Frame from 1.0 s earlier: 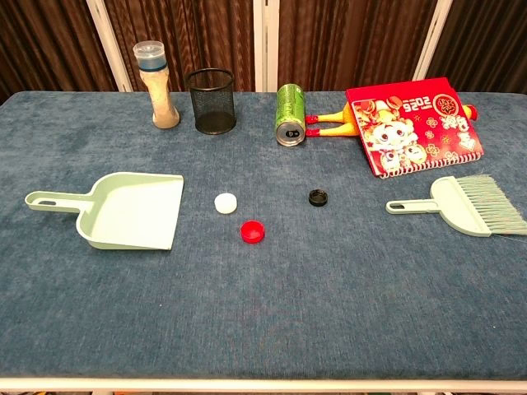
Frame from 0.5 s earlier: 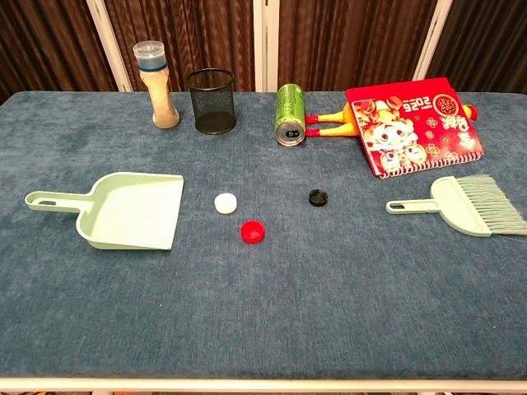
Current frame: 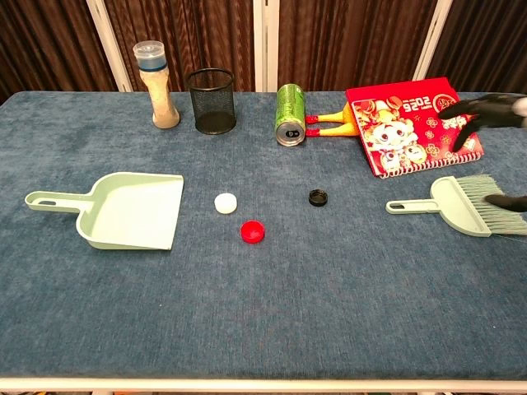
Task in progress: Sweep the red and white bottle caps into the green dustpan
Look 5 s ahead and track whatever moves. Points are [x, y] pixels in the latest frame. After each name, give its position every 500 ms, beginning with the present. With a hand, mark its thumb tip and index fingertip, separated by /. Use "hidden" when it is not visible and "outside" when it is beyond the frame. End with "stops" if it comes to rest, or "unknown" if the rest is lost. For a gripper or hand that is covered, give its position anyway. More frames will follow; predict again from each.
green dustpan: [120, 211] [120, 211] [120, 211] [120, 211] [120, 211] [120, 211] [120, 211] [120, 211] [122, 211] [132, 211] [157, 210]
green hand brush: [466, 206] [466, 206] [466, 206] [467, 205] [471, 201] [481, 135] [484, 110] [479, 121] [478, 130] [439, 157] [356, 184]
left robot hand: outside outside outside outside outside [0, 193]/[30, 149] [36, 215]/[59, 176] [54, 217]/[68, 192] [62, 214]/[70, 195] [73, 209]/[81, 192] [98, 207]/[106, 190]
right robot hand: [485, 198]/[454, 151] [425, 216]/[393, 175] [419, 217]/[399, 192] [415, 216]/[401, 198] [416, 204]/[404, 185] [428, 130]/[416, 109] [431, 102]/[418, 80] [431, 114]/[417, 93] [431, 123]/[418, 103] [393, 144]/[381, 123] [315, 169]/[304, 147]

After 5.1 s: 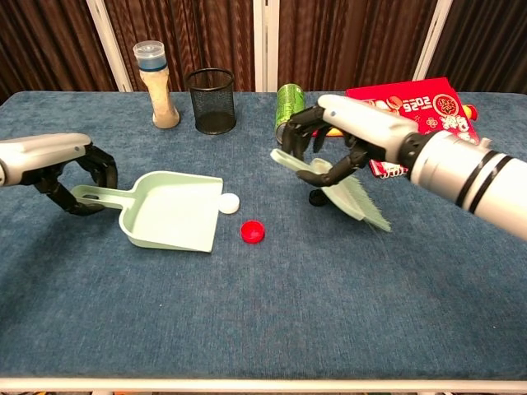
green dustpan: [162, 210] [193, 212] [223, 214] [244, 215] [252, 215] [238, 212] [232, 209] [240, 211] stops
green hand brush: [338, 188] [302, 190] [288, 191] [277, 192] [254, 188] [319, 178] [304, 188] [250, 184] [300, 168] [408, 175] [421, 205]
white bottle cap: [228, 203] [253, 203] [280, 207] hidden [269, 222] [258, 219] [252, 216] [234, 220] [230, 221] stops
red bottle cap: [252, 232] [257, 232] [286, 233] [296, 234] [278, 243] [263, 240] stops
black bottle cap: [318, 197] hidden hidden [310, 202] [315, 205] [315, 205] [305, 205] [260, 221] [252, 223] stops
left robot hand: [104, 207]/[111, 190] [135, 211]/[142, 195] [166, 210]/[172, 193] [185, 211]/[191, 193] [194, 212]/[199, 195] [182, 205]/[189, 188] [177, 201]/[185, 184] [184, 204]/[192, 188] [184, 199]/[197, 175] [162, 173]/[183, 133] [81, 121]/[99, 71]
right robot hand: [297, 174]/[287, 152] [261, 174]/[250, 153] [247, 174]/[237, 153] [235, 173]/[226, 151] [217, 158]/[209, 134] [285, 150]/[276, 126] [270, 160]/[263, 138] [218, 149]/[211, 127] [265, 142]/[255, 119] [375, 168]/[357, 141] [423, 215]/[385, 151]

